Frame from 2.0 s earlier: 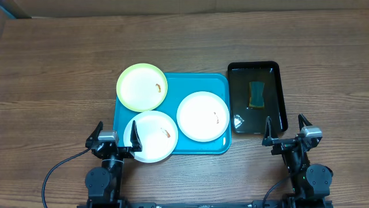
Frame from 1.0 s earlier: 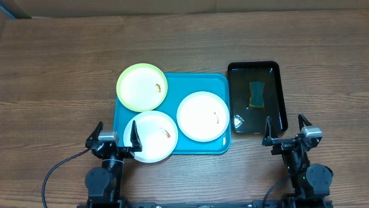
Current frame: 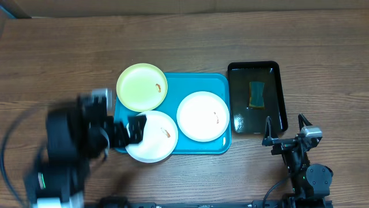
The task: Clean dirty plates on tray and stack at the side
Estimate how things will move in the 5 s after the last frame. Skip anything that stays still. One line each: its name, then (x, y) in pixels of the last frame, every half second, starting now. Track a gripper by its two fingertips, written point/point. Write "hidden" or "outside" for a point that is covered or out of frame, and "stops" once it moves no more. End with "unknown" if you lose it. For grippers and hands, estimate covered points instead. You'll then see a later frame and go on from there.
pinkish white plate: (203, 116) (203, 116) (203, 116) (203, 116) (203, 116) (203, 116) (203, 116) (203, 116) (203, 115) (201, 109) (199, 109)
robot's left gripper: (114, 118)/(144, 115) (154, 113)/(174, 107) (168, 111)/(186, 109) (175, 106)/(176, 106) (172, 112)/(178, 112) (172, 115)/(178, 115) (174, 114)/(179, 113) (174, 112)/(179, 112) (176, 111)/(181, 110) (172, 108)/(173, 108) (168, 109)/(174, 108)
robot's right gripper: (268, 118)/(298, 115) (268, 118)/(298, 115) (268, 118)/(298, 115) (268, 118)/(298, 115) (268, 118)/(298, 115) (268, 118)/(298, 115) (273, 114)/(300, 114) (275, 99)/(305, 108) (271, 104)/(297, 113) (264, 106)/(289, 113) (262, 97)/(285, 103)

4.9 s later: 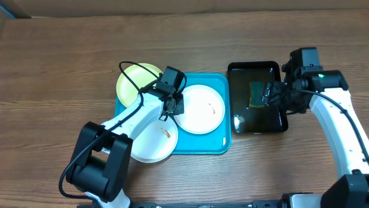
green and yellow sponge: (257, 95) (257, 95) (257, 96) (257, 98) (258, 103) (259, 105) (259, 104) (259, 104) stops
robot's right gripper: (263, 99)/(286, 105) (257, 93)/(280, 96) (252, 101)/(271, 104) (252, 107)/(265, 109) (256, 116)/(260, 117) (249, 102)/(269, 105) (249, 102)/(267, 105) (254, 96)/(260, 97) (252, 94)/(264, 96) (248, 108)/(274, 111) (264, 103)/(264, 103)

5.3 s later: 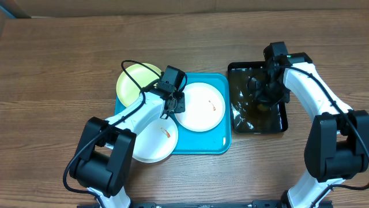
green and yellow sponge: (263, 98) (262, 95) (252, 94) (227, 95) (213, 97) (214, 99) (214, 101) (214, 101) (213, 101) (208, 98) (208, 102)
robot's right gripper: (264, 103)/(265, 103) (265, 100)/(266, 100) (248, 95)/(249, 95) (213, 96)/(213, 96) (217, 98)/(219, 97) (214, 101)/(220, 99) (213, 100)/(220, 98) (211, 101)/(221, 97) (217, 100)/(217, 100) (216, 94)/(216, 94) (216, 99)/(216, 99)

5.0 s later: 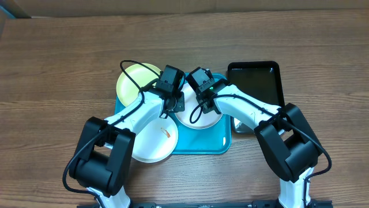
pinkish white plate: (199, 105) (198, 105) (198, 104) (198, 104) (197, 105) (192, 101) (186, 94) (187, 86) (200, 79) (220, 76) (239, 73)
green and yellow sponge: (208, 102) (210, 103) (221, 88) (248, 90) (261, 99) stops
robot's left gripper: (172, 104)/(174, 104) (172, 104)/(173, 104) (172, 103)/(173, 103) (170, 103)/(175, 103) (172, 104)/(172, 104) (167, 96)/(167, 96) (161, 91)/(161, 91) (161, 80)/(161, 80) (174, 73)/(174, 73) (192, 69)/(192, 69) (212, 63)/(213, 63)
robot's right gripper: (216, 99)/(216, 99) (210, 106)/(210, 106) (201, 96)/(201, 96) (257, 93)/(257, 93) (258, 101)/(265, 102) (261, 94)/(272, 96) (272, 83)/(287, 89) (276, 79)/(302, 90) (276, 79)/(302, 90) (276, 71)/(301, 83) (314, 74)/(332, 95)

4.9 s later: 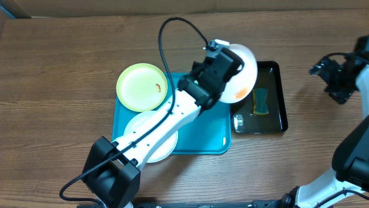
pinkish white plate: (236, 74) (247, 63) (250, 57) (248, 60) (244, 64) (235, 62) (188, 51) (146, 70) (105, 88) (84, 99) (89, 98)
robot's left gripper: (209, 65)/(209, 65) (226, 53)/(227, 53) (241, 50)/(241, 50) (246, 49)/(246, 49) (235, 54)/(235, 54) (224, 59)/(224, 59) (153, 52)/(153, 52) (43, 102)/(43, 101) (58, 119)/(58, 119) (69, 118)/(72, 114) (81, 118)/(90, 109)

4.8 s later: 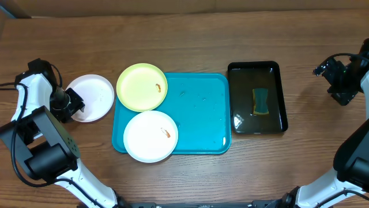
white plate: (150, 136) (150, 136) (150, 136) (150, 136) (150, 136) (154, 138) (161, 139) (172, 126) (187, 112) (201, 116) (201, 116)
robot's left gripper: (74, 120)/(83, 112) (93, 113)/(102, 105) (120, 132)/(136, 125) (115, 142)/(136, 136) (118, 149)/(134, 143) (127, 155)/(133, 152) (135, 153)/(135, 153) (150, 136)/(150, 136) (162, 120)/(162, 120) (172, 117)/(174, 116) (159, 116)/(174, 114)

